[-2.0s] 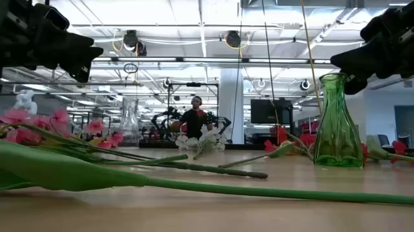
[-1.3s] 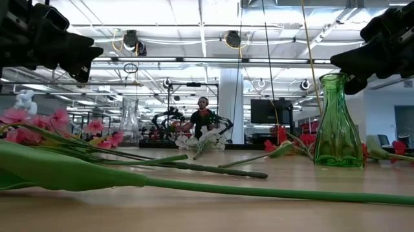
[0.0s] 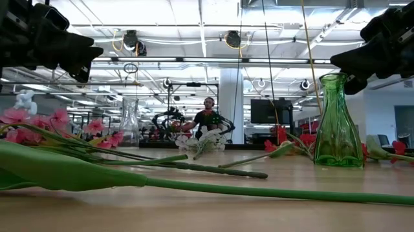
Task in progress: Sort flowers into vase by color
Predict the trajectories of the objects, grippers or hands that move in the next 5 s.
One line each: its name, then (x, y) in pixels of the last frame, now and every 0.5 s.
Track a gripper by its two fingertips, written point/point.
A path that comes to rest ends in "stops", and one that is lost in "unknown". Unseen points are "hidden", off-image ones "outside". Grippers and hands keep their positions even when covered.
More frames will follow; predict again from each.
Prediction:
robot's left gripper: (101, 52)/(91, 44) (101, 52)/(91, 44) (101, 52)/(92, 43) (109, 41)/(103, 31) (112, 65)/(111, 56) (118, 75)/(118, 68) (147, 63)/(150, 57) (216, 59)/(224, 54) (244, 91)/(254, 86) (275, 125)/(284, 120) (278, 130)/(286, 129)

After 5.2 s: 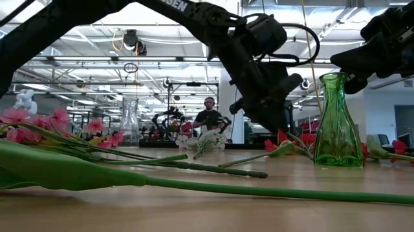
pale peach flower with green stem: (272, 153) (267, 153) (265, 142) (249, 62) hidden hidden (302, 8) (312, 12) (318, 27) (326, 44) (329, 41)
robot's left gripper: (278, 131)/(287, 130) (276, 153)/(285, 153) (274, 150)/(275, 150) (262, 45)/(262, 45) outside outside outside outside outside outside outside

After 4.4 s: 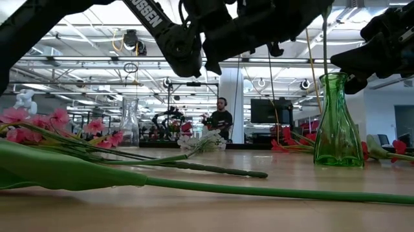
pale peach flower with green stem: (325, 45) (328, 42) (333, 41) (342, 51) (346, 50) (346, 50) (346, 50) (347, 50) stops
robot's left gripper: outside outside outside outside (281, 5)/outside (254, 18)/(258, 3) (209, 63)/(220, 52) (147, 83)/(162, 80) (137, 92)/(149, 91) (115, 85)/(121, 89) (126, 83)/(134, 76)
robot's right gripper: (331, 62)/(331, 62) (331, 62)/(331, 62) (331, 61)/(331, 61) (331, 62)/(331, 62) (331, 62)/(331, 62) (331, 62)/(331, 62) (331, 61)/(331, 61) (322, 70)/(322, 70) (313, 80)/(313, 80) (318, 73)/(318, 73) (329, 87)/(329, 87)

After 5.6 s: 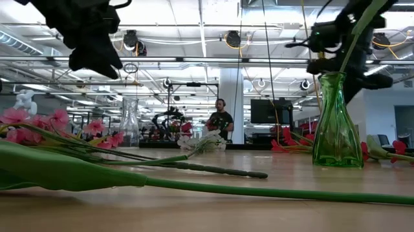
red flower bunch: (305, 143) (305, 143) (305, 143) (302, 143) (291, 138) (267, 103) (230, 46) (177, 5) (140, 10) (138, 31) (132, 51)
peach rose with leaves: (383, 152) (383, 152) (383, 152) (383, 152) (387, 152) (393, 153) stops
robot's left gripper: (117, 77)/(121, 67) (130, 73)/(134, 62) (134, 70)/(139, 58) (136, 68)/(140, 58) (136, 68)/(141, 58) (142, 61)/(148, 51) (141, 53)/(145, 41) (104, 65)/(107, 53) (83, 81)/(85, 72) stops
robot's right gripper: (340, 110)/(340, 110) (326, 107)/(326, 107) (326, 121)/(330, 122) (313, 139)/(329, 141) (304, 156)/(311, 157) (273, 105)/(273, 105) (232, 44)/(232, 44) (176, 19)/(176, 19) (142, 20)/(142, 20) (140, 39)/(140, 39) (133, 62)/(133, 62)

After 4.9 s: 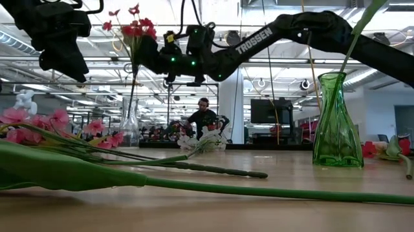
red flower bunch: (133, 46) (127, 68) (123, 72) stops
robot's left gripper: (85, 81)/(87, 72) (85, 81)/(87, 73) (82, 83)/(84, 76) (82, 83)/(85, 76) (91, 77)/(94, 68) (109, 76)/(115, 64) (140, 78)/(156, 66) (101, 94)/(131, 88) (95, 120)/(127, 114) (107, 142)/(139, 137) (113, 148)/(144, 143)
robot's right gripper: (134, 56)/(134, 56) (129, 78)/(131, 79) (130, 77)/(137, 82) (163, 82)/(173, 85) (214, 104)/(221, 107) (268, 92)/(276, 98) (327, 93)/(334, 97) (332, 92)/(335, 95) (327, 91)/(329, 94) stops

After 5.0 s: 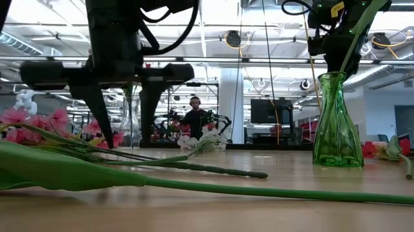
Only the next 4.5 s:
pink flower bunch: (84, 142) (92, 144) (123, 139) (154, 137) (179, 143) (179, 144) (179, 144) (178, 145) (176, 143) (173, 140)
tulip with thick green stem: (74, 153) (87, 153) (115, 150) (138, 148) (140, 152) stops
robot's left gripper: (113, 148)/(144, 143) (115, 166)/(145, 160) (122, 163)/(124, 162) (169, 102)/(169, 102) (195, 61)/(195, 61) (187, 78)/(198, 73) (176, 126)/(198, 121) (161, 149)/(185, 147) (162, 165)/(177, 164) (175, 87)/(176, 87)

